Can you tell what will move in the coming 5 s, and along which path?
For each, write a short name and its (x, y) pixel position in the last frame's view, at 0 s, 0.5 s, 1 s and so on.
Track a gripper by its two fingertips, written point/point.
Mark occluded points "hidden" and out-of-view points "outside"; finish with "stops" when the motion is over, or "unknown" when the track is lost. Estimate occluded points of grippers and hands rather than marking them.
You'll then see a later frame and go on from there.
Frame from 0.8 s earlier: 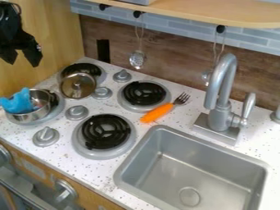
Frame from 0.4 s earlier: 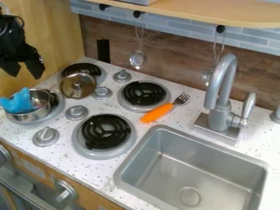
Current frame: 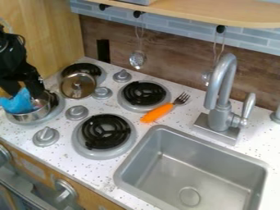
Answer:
small steel pot: (28, 105) (28, 105) (28, 105) (28, 105) (28, 105) (28, 105) (28, 103) (26, 100) (25, 97) (23, 95) (23, 95)
blue plush toy: (18, 102) (18, 102) (18, 102) (18, 102) (18, 102) (18, 102) (18, 100) hidden hidden (18, 92) (19, 91)
black robot gripper: (14, 96)/(36, 98) (5, 104)/(28, 109) (0, 115)/(24, 120) (0, 127)/(25, 130) (0, 135)/(24, 137) (0, 134)/(26, 132) (2, 131)/(29, 128) (6, 126)/(33, 120) (10, 120)/(37, 112) (12, 116)/(38, 109) (14, 123)/(39, 114)

